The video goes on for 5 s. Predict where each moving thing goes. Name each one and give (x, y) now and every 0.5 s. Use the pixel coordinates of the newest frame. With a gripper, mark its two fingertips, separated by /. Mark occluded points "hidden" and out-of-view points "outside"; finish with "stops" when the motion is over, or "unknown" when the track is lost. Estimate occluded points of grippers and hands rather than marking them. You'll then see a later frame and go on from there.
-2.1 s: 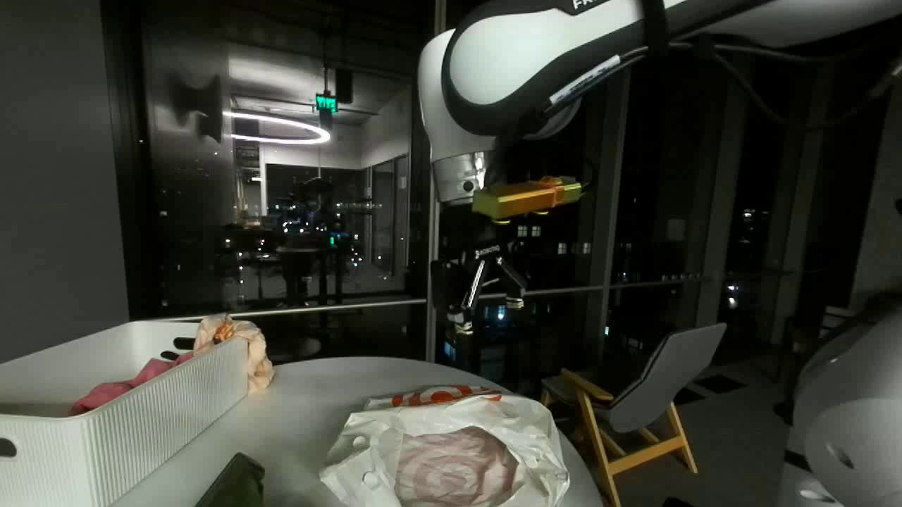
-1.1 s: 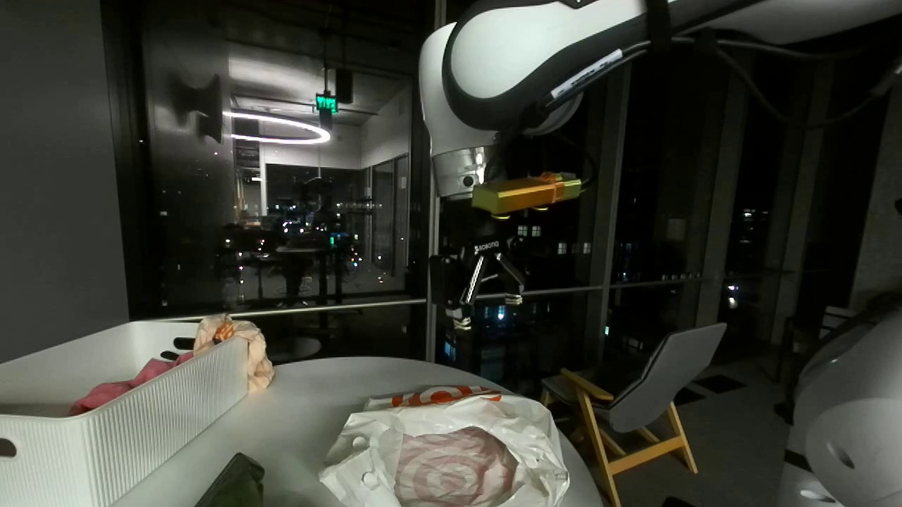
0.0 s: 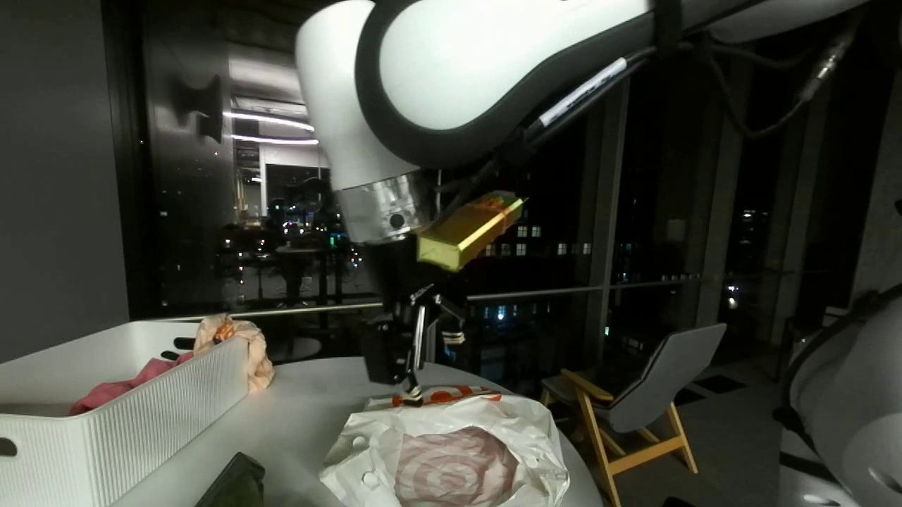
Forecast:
orange plush vegetable with green leaves: hidden hidden hidden hidden hidden hidden hidden hidden hidden (386, 479) (454, 476)
gripper: (457, 348)/(419, 396) (335, 371)/(298, 428) (287, 439)/(252, 494) (305, 493)/outside outside outside outside outside outside outside outside

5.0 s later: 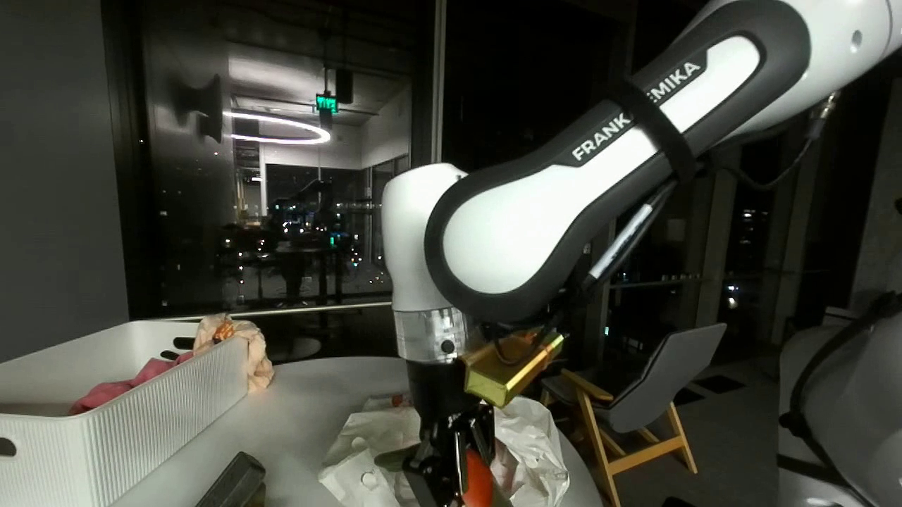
orange plush vegetable with green leaves: (454, 476) (460, 478) (464, 462) (459, 451) (453, 458) stops
gripper: outside (464, 499)/(458, 506) (469, 474)/(464, 482) (467, 454)/(460, 465) (464, 441)/(440, 481) (454, 435)/(420, 494) (366, 461)/outside (262, 470)/outside (206, 500)/outside outside outside

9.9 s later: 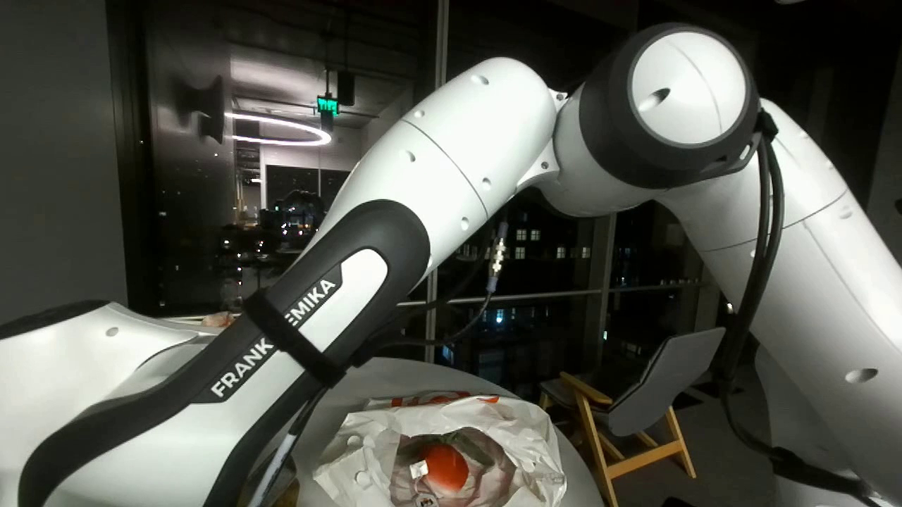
yellow tub with orange lid: hidden hidden hidden hidden hidden hidden hidden hidden (435, 461) (439, 476) (441, 486)
gripper: outside outside outside outside outside outside outside (381, 483)/(372, 490) (445, 477)/(436, 482) (455, 470)/(428, 491) (431, 439)/(385, 481)

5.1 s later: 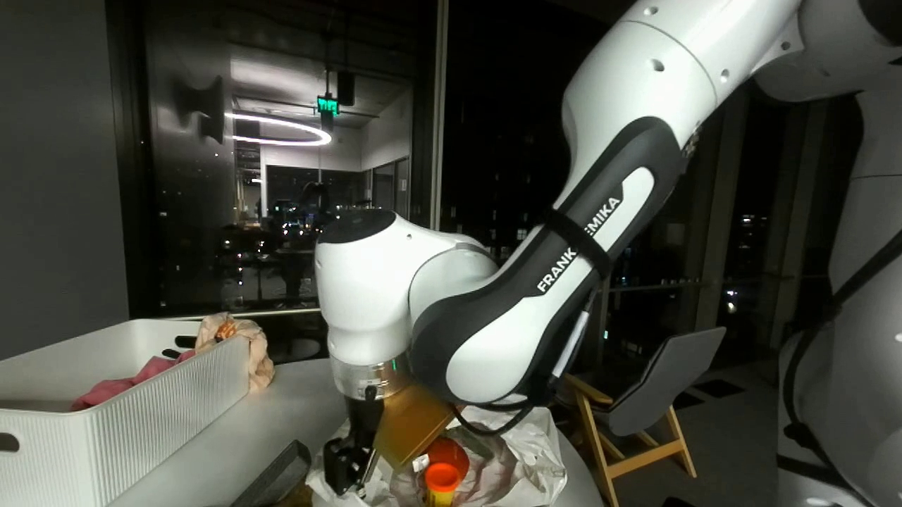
white plastic shopping bag: (438, 458) (424, 460) (409, 463) (403, 463) stops
orange plush vegetable with green leaves: (450, 459) (435, 467) (421, 475) stops
yellow tub with orange lid: (441, 486) (421, 494) (401, 503) (396, 504) (396, 504) (396, 504) (396, 504) (396, 504) (396, 504) (396, 504) hidden
brown plush animal: (296, 503) hidden hidden hidden hidden hidden hidden (190, 490) (156, 468) (174, 481) (250, 494)
black rectangular block: (276, 479) hidden hidden hidden hidden hidden hidden (193, 473) (191, 478) hidden hidden
gripper: (410, 442)/(362, 489) (306, 490)/outside (321, 439)/outside (308, 419)/(267, 497) (220, 471)/outside outside outside outside (140, 436)/(132, 446) (153, 467)/(142, 477) (266, 481)/(256, 487)

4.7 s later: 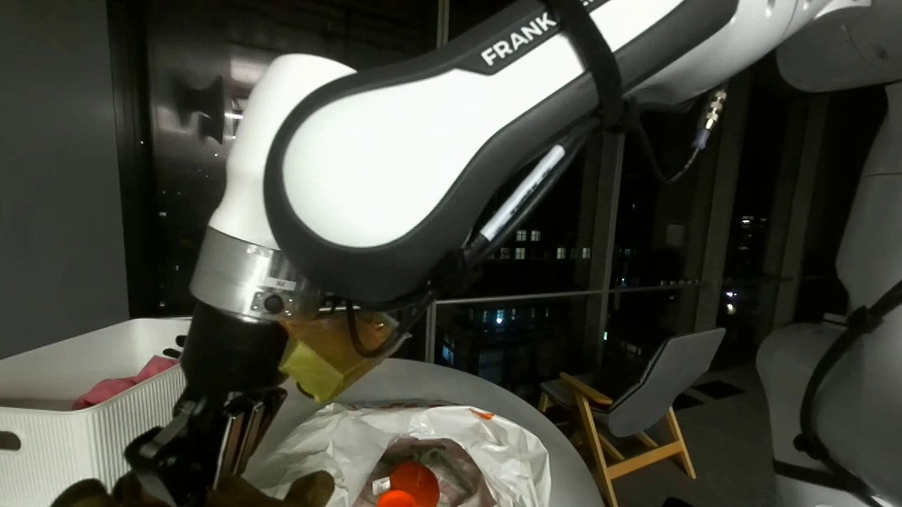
white plastic shopping bag: (399, 463) (399, 463) (401, 464) (406, 465) (414, 456) (426, 451) (408, 455) (400, 459) stops
orange plush vegetable with green leaves: (417, 479) (417, 479) (417, 479) (417, 479) (413, 484) (413, 486) (412, 496) stops
brown plush animal: (204, 504) (291, 485) (352, 477) (377, 488) (425, 455) (442, 434) (425, 461) (418, 470) stops
gripper: outside (309, 459)/(300, 463) (360, 463)/(352, 465) (384, 480)/(376, 482) (412, 433)/(405, 435) (435, 400)/(429, 404) (418, 451)/(398, 465) (418, 423)/(367, 462) (364, 443)/outside (235, 479)/outside (164, 447)/outside

